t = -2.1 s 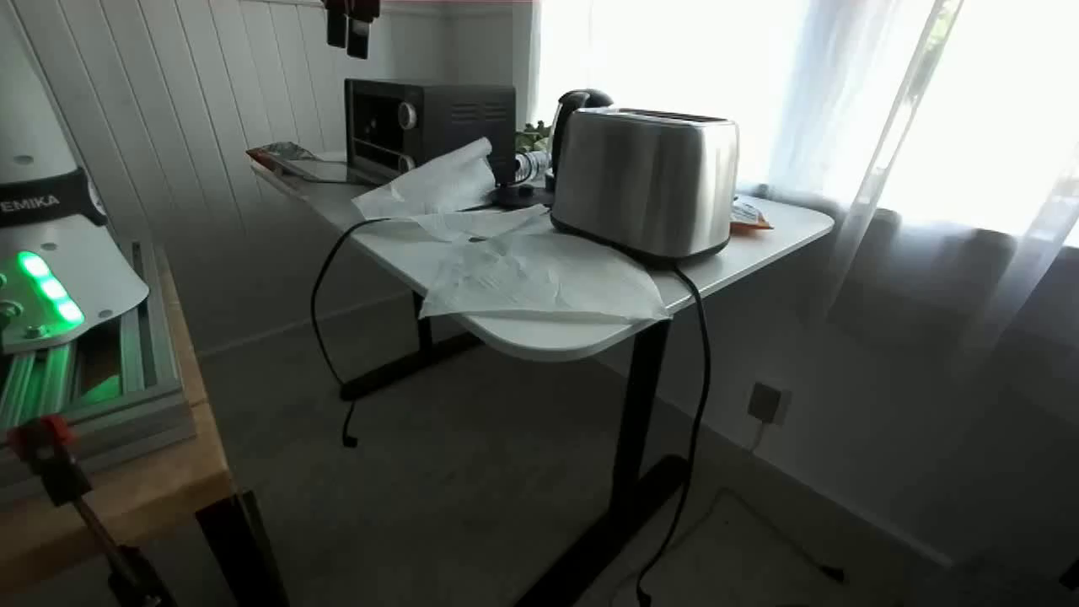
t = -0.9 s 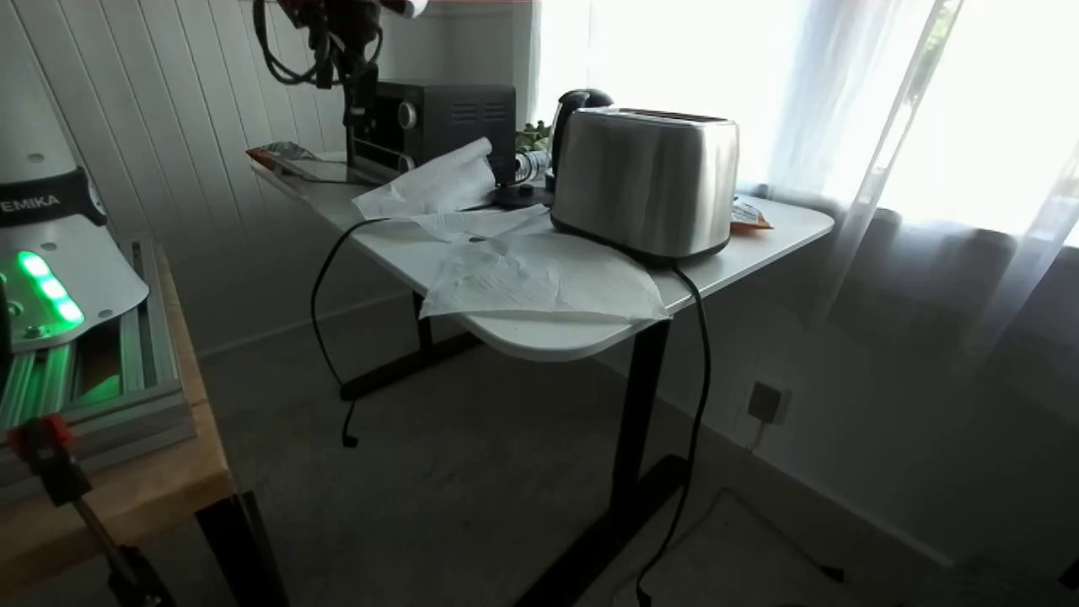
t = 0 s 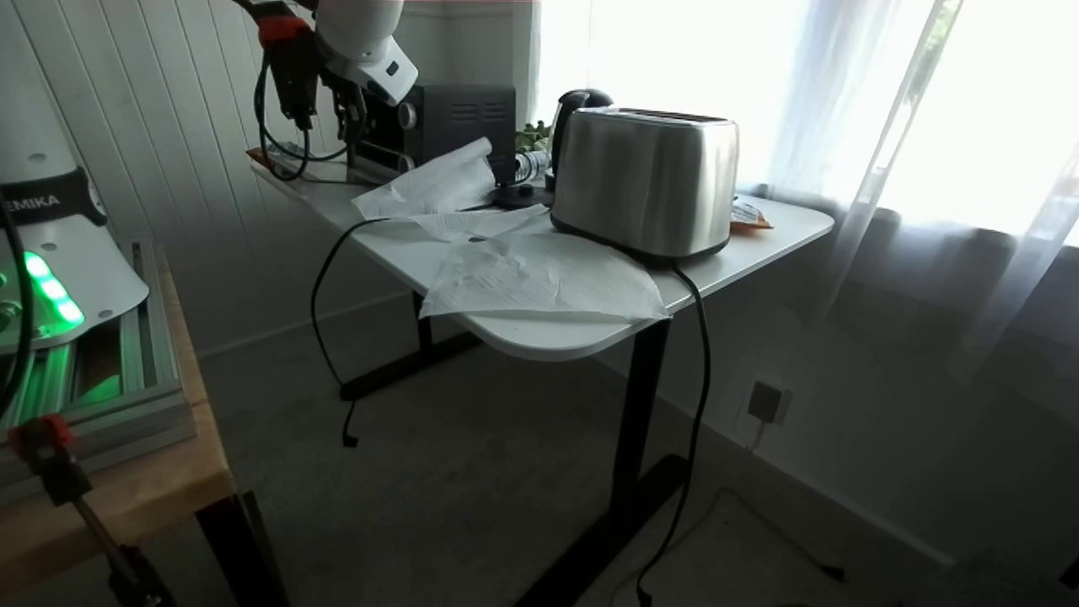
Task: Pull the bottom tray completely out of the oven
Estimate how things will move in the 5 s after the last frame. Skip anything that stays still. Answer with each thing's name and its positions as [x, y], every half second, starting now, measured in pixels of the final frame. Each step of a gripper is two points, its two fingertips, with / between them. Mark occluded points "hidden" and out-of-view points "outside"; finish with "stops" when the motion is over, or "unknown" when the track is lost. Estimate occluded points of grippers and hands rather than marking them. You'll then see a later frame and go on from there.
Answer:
gripper: [341, 138]/[327, 89] [339, 138]/[327, 88] [326, 140]/[316, 88] [333, 140]/[324, 89] [325, 132]/[319, 80] [346, 140]/[342, 91] [367, 150]/[362, 102] [375, 156]/[368, 109] [385, 161]/[380, 115] [390, 156]/[388, 128] [388, 156]/[387, 132]

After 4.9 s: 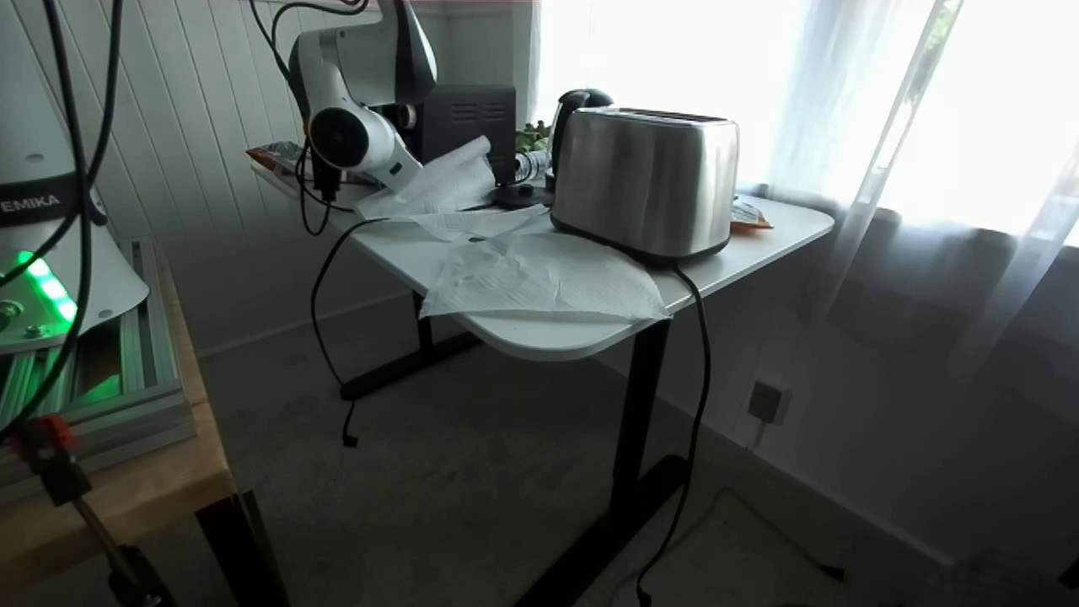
gripper: [389, 153]/[387, 135] [388, 156]/[386, 135] [387, 150]/[387, 146] [387, 150]/[387, 146] [383, 152]/[382, 148] [376, 152]/[376, 148] [369, 152]/[368, 149] [359, 153]/[359, 149] [347, 151]/[347, 148] [338, 153]/[338, 148] [336, 163]/[336, 153]

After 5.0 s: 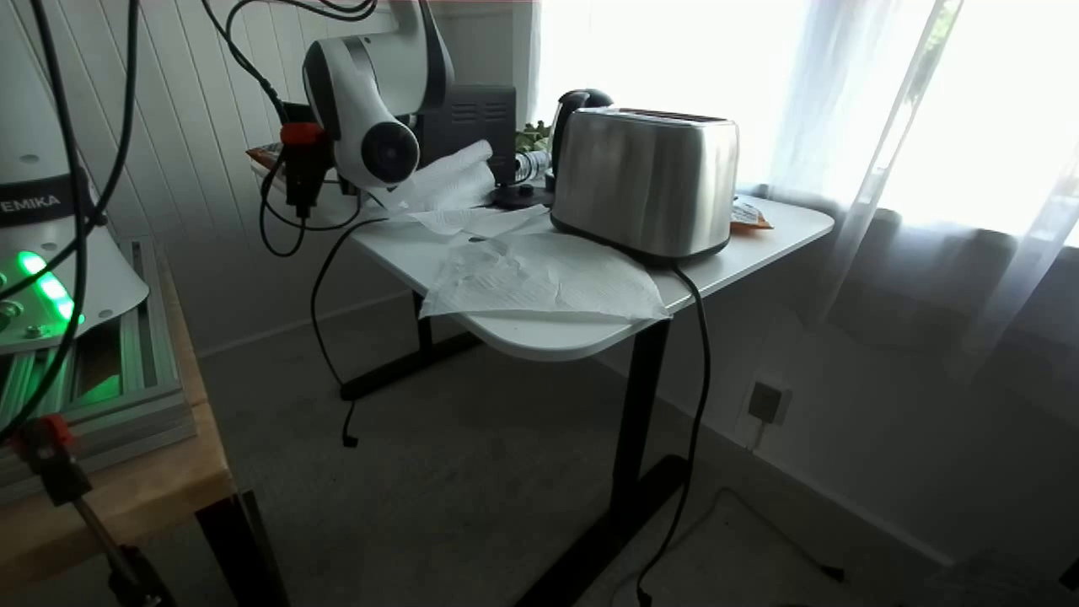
gripper: [336, 163]/[336, 153] [342, 181]/[343, 145] [341, 181]/[340, 131] [344, 171]/[342, 118] [336, 165]/[334, 113] [334, 171]/[332, 120] [337, 171]/[334, 121] [338, 170]/[336, 124] [338, 161]/[337, 136] [334, 167]/[334, 131] [328, 154]/[328, 136]

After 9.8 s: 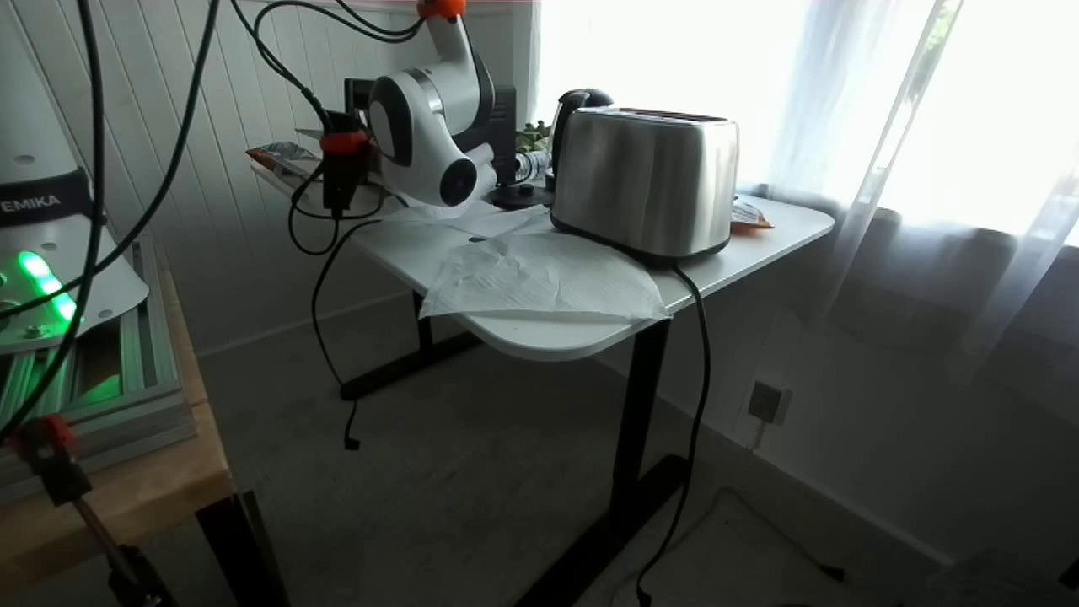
metal oven tray: [351, 143] [348, 143] [340, 145] [332, 148] [324, 149] [316, 151] [312, 154] stops
gripper: [330, 144]/[330, 140] [330, 144]/[330, 140] [318, 141]/[319, 138] [308, 143]/[308, 140] [299, 145]/[299, 142] [292, 146]/[292, 144] [287, 148]/[287, 146] [283, 151]/[284, 145] [282, 165]/[287, 132] [280, 174]/[290, 124] [270, 171]/[282, 121]

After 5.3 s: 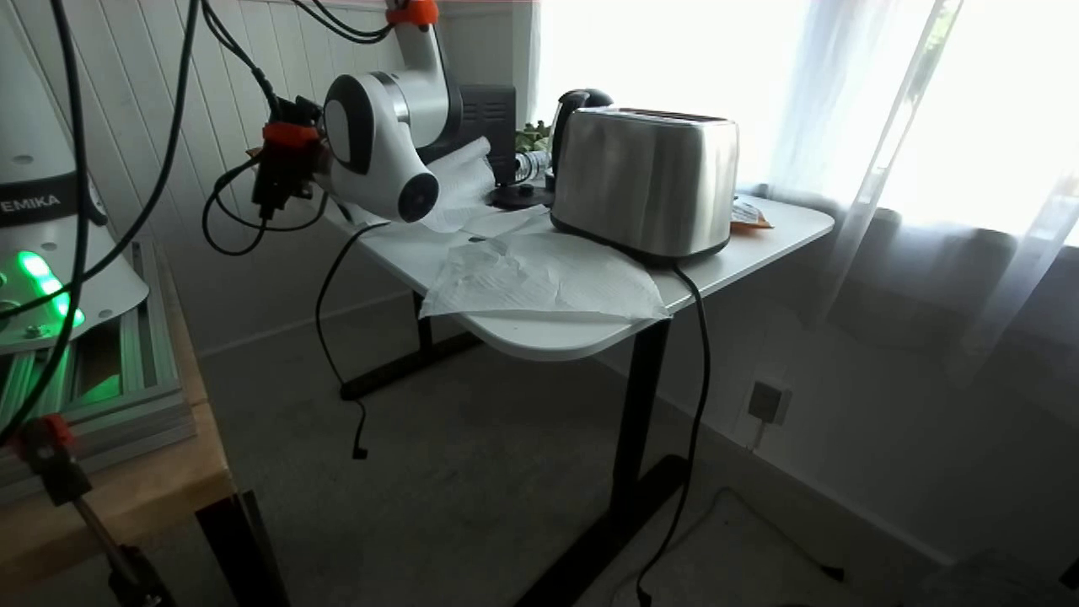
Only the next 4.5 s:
gripper: [269, 168]/[281, 117] [273, 172]/[287, 122] [282, 183]/[295, 134] [291, 190]/[303, 142] [307, 188]/[316, 139] [332, 185]/[333, 134] [330, 173]/[321, 121] [355, 124]/[336, 76] [346, 71]/[321, 29] [314, 38]/outside

